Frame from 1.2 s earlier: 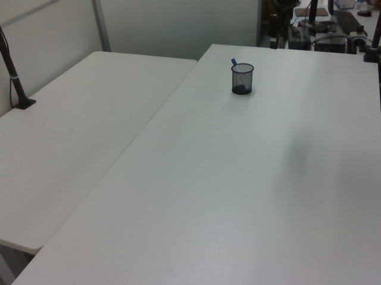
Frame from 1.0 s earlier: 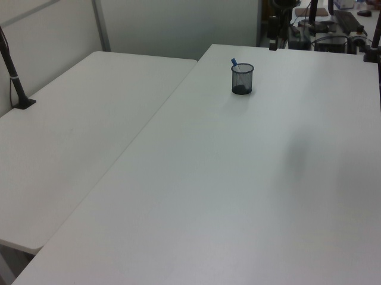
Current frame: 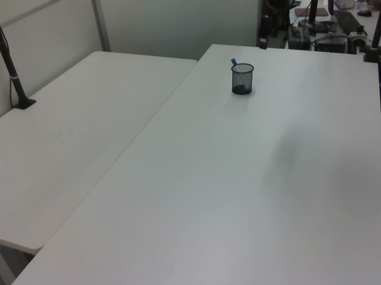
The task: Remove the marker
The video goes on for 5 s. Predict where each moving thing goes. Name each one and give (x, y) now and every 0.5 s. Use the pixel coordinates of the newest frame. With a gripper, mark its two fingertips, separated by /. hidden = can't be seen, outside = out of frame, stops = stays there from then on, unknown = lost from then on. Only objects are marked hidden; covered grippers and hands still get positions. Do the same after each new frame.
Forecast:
white marker with blue cap: (240, 75) (240, 75) (240, 75) (240, 75) (240, 75) (240, 75) (239, 74) (237, 49) (237, 56) (236, 84) (233, 111)
gripper: (273, 37)/(263, 48) (253, 33)/(240, 42) (247, 44)/(233, 51) (238, 55)/(229, 59) (235, 57)/(228, 61) (232, 59)/(228, 61) (231, 59)/(228, 60) (228, 31)/(226, 32) (225, 33)/(222, 34) (221, 70)/(219, 73) (216, 91)/(212, 98)

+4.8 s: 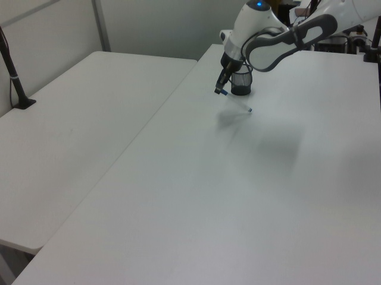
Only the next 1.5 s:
white marker with blue cap: (236, 101) (229, 123) (226, 138) (225, 146)
gripper: (219, 88)/(217, 91) (214, 90)/(208, 103) (247, 60)/(240, 73) (276, 37)/(268, 49)

